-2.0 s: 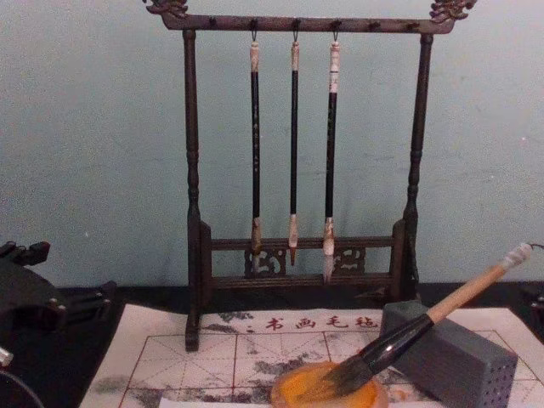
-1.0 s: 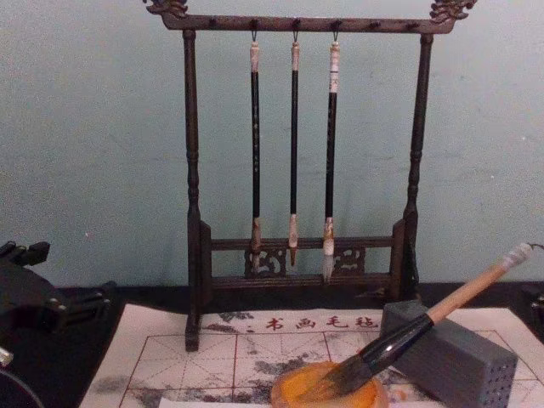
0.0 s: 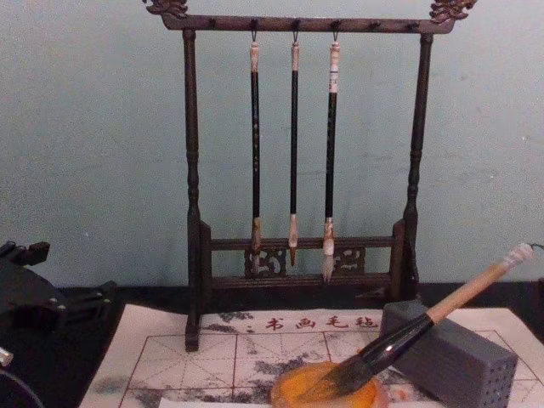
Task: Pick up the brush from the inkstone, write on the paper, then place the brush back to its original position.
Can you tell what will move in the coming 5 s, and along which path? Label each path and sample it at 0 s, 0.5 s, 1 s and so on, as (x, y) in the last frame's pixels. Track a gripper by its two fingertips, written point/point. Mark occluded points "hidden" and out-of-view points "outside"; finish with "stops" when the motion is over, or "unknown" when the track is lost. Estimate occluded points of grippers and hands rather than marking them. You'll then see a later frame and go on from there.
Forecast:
right gripper: (527, 292)/(542, 263) (512, 276)/(541, 279) (497, 260)/(537, 294) (484, 251)/(530, 304) (475, 253)/(516, 306) (475, 253)/(514, 308) (475, 253)/(514, 308) (477, 258)/(510, 303) (479, 263)/(505, 297) (484, 271)/(497, 288) (488, 273)/(497, 286)

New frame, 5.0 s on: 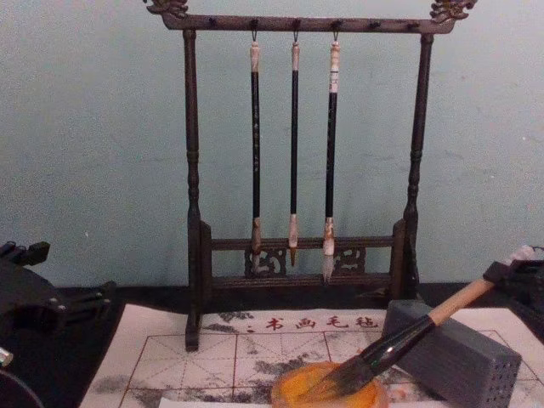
large calligraphy brush with wooden handle: (410, 334) (411, 334) (412, 317) (415, 303) (422, 296) (428, 312) (434, 329) (441, 344) (451, 356) (452, 371) (454, 377)
right gripper: (488, 273)/(497, 286) (488, 273)/(497, 286) (492, 258)/(500, 273) (498, 242)/(505, 258) (507, 229)/(514, 246) (511, 238)/(518, 254) (516, 246)/(523, 263) (518, 257)/(525, 274) (513, 275)/(522, 290) (510, 291)/(519, 305) (510, 298)/(520, 311)

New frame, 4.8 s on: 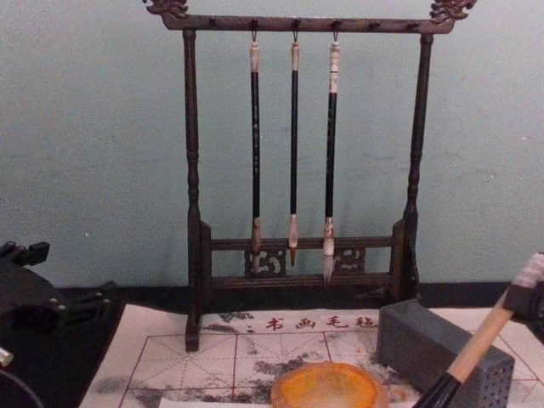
large calligraphy brush with wooden handle: (453, 378) (456, 376) (462, 374) (466, 369) (465, 357) (454, 345) (436, 333) (421, 325) (407, 323) (402, 328) (400, 332)
right gripper: (508, 298)/(518, 312) (512, 297)/(522, 310) (521, 292)/(530, 307) (528, 287)/(536, 301) (531, 276)/(540, 291) (526, 264)/(534, 279) (513, 257)/(521, 272) (497, 254)/(505, 270) (480, 255)/(490, 271) (474, 263)/(483, 278) (474, 270)/(484, 285)

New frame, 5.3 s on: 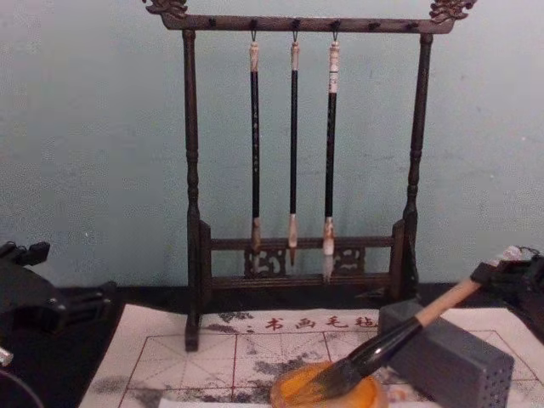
right gripper: (474, 274)/(484, 288) (471, 271)/(493, 297) (468, 269)/(501, 306) (469, 264)/(509, 310) (474, 256)/(516, 306) (479, 248)/(524, 301) (507, 254)/(542, 299) (527, 284)/(542, 292) (523, 293)/(542, 271) (521, 293)/(542, 263) (520, 292)/(542, 259)

